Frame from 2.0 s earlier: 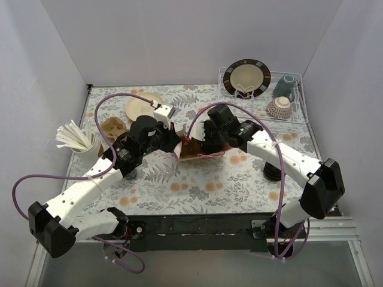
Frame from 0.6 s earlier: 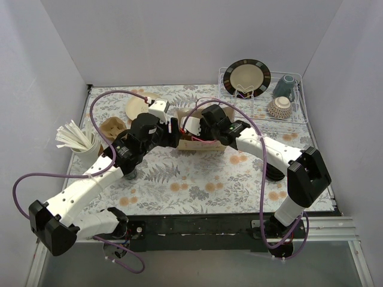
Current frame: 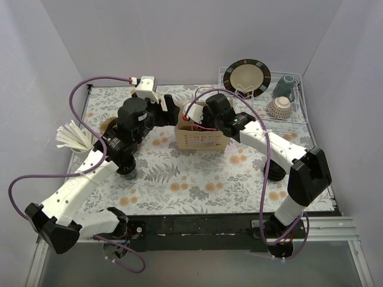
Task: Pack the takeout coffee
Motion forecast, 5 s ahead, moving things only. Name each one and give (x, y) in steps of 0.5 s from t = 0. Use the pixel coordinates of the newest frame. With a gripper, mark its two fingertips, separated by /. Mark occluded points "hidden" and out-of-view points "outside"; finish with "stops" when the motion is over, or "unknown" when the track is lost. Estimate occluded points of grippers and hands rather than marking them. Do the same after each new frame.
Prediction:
robot's left gripper: (159, 105)/(179, 107) (149, 102)/(169, 102) (147, 105)/(167, 104) (147, 105)/(167, 104) (146, 106)/(167, 105) (146, 108)/(168, 107) (138, 106)/(164, 104) (104, 107)/(121, 100) (79, 126)/(90, 118) (87, 133)/(97, 126) (89, 134)/(98, 128)
robot's right gripper: (207, 121)/(208, 119) (206, 116)/(207, 114) (206, 113)/(207, 111) (206, 108)/(207, 106) (206, 102)/(207, 100) (204, 97)/(205, 96) (207, 86)/(212, 82) (210, 96)/(231, 85) (211, 122)/(227, 112) (214, 122)/(230, 112) (217, 122)/(233, 112)

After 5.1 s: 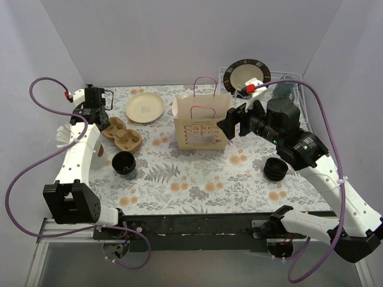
white wrapped straw: (77, 138) hidden hidden hidden (107, 76) (158, 67) (175, 92) (178, 104) (187, 121) hidden hidden
robot's left gripper: (89, 133)/(98, 127) (93, 133)/(95, 131) (85, 118)/(86, 117) (75, 96)/(77, 95) (99, 70)/(100, 69) (145, 68)/(146, 68) (160, 86)/(161, 86) (166, 96)/(167, 96) (176, 102)/(180, 101) (169, 99)/(179, 97) (177, 106)/(183, 105)
robot's right gripper: (218, 122)/(234, 111) (221, 121)/(238, 110) (222, 121)/(239, 111) (225, 119)/(242, 108) (232, 115)/(251, 107) (235, 111)/(255, 106) (234, 111)/(254, 106) (231, 109)/(251, 105) (228, 107)/(247, 104) (224, 101)/(239, 99) (227, 106)/(234, 105)

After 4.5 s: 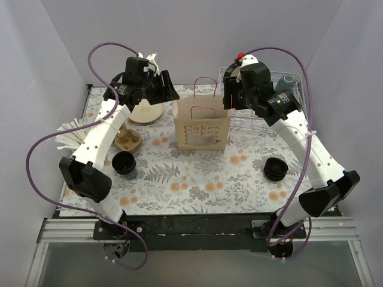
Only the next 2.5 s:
robot's left gripper: (169, 100)/(179, 97) (178, 106)/(183, 105) (180, 108)/(181, 108) (175, 116)/(182, 114) (167, 105)/(187, 98) (158, 90)/(178, 87)
robot's right gripper: (224, 101)/(239, 99) (228, 107)/(234, 106) (231, 110)/(232, 110) (232, 114)/(235, 113) (227, 109)/(247, 107) (233, 100)/(256, 97)

